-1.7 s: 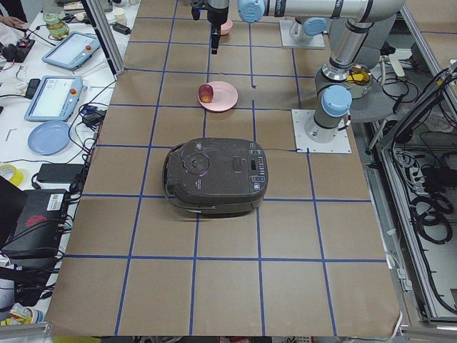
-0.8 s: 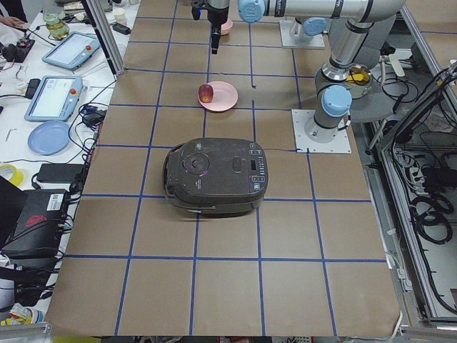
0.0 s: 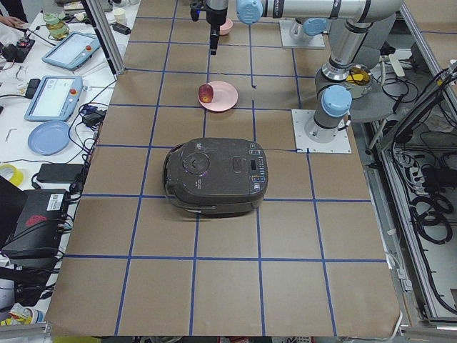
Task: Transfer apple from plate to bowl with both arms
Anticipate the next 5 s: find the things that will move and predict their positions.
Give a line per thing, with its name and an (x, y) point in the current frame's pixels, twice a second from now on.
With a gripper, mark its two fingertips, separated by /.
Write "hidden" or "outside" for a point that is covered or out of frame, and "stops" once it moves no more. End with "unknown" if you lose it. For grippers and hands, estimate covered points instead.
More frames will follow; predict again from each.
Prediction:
red apple: (206, 94) (206, 94) (206, 94) (206, 94) (206, 94) (206, 94) (206, 94) (206, 94) (205, 92) (204, 87) (208, 73)
robot's left gripper: (213, 56)/(214, 42) (213, 57)/(214, 43) (213, 57)/(214, 43) (213, 58)/(214, 44) (206, 70)/(208, 57) (204, 86)/(205, 73) (203, 94)/(204, 81) (202, 98)/(203, 84) (204, 101)/(205, 89) (203, 95)/(203, 86) (203, 74)/(203, 64)
robot's right gripper: outside outside outside outside outside outside (216, 7)/outside (219, 23)/(220, 16) (221, 26)/(221, 23) (219, 22)/(219, 22) (213, 30)/(213, 29)

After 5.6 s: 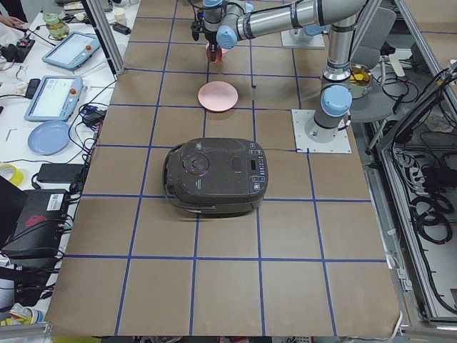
red apple: (214, 54) (214, 52) (214, 50) (215, 47) (216, 46) (217, 49) (219, 49) stops
robot's left gripper: (212, 63)/(212, 52) (213, 60)/(213, 50) (214, 58)/(213, 48) (213, 55)/(211, 45) (214, 54)/(212, 44) (215, 56)/(213, 46) (216, 57)/(213, 43) (211, 56)/(211, 42) (210, 61)/(212, 48) (208, 62)/(208, 48) (207, 60)/(206, 46)
robot's right gripper: (218, 47)/(218, 47) (219, 49)/(220, 48) (212, 33)/(215, 25) (209, 2)/outside outside stops

